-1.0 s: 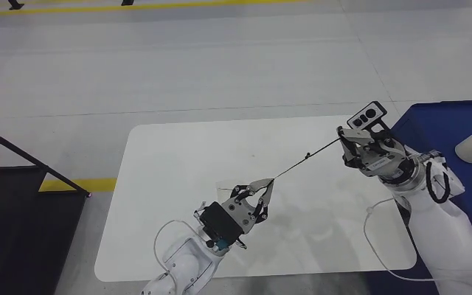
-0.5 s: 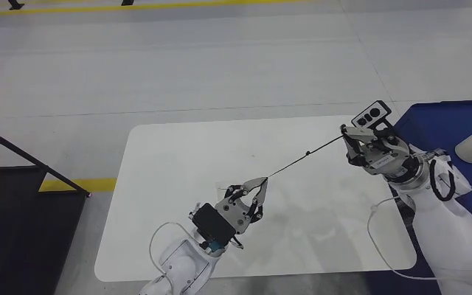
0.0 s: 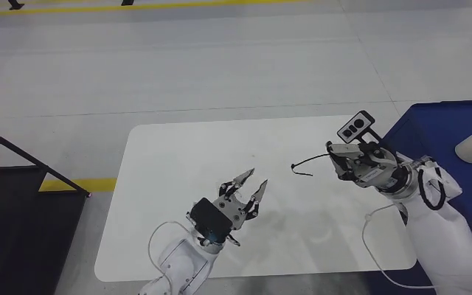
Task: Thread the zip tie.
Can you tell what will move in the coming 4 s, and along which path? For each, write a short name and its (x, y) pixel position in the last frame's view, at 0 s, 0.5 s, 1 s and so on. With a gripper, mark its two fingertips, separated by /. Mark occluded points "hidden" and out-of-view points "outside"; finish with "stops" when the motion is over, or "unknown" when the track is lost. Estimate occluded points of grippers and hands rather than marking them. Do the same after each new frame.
thin black zip tie: (306, 164) (266, 194) (247, 203) (242, 198) (237, 193) (235, 190) (233, 188) (232, 192) (232, 192)
robot's left gripper: (253, 167)/(268, 179) (155, 148)/(210, 165) (132, 153)/(189, 164) stops
robot's right gripper: (328, 149)/(327, 149) (311, 163)/(311, 164) (255, 203)/(255, 204) (276, 197)/(275, 198) (263, 169)/(263, 170) (235, 163)/(235, 163) (237, 175)/(237, 176) (230, 142)/(234, 175) (281, 146)/(261, 165)

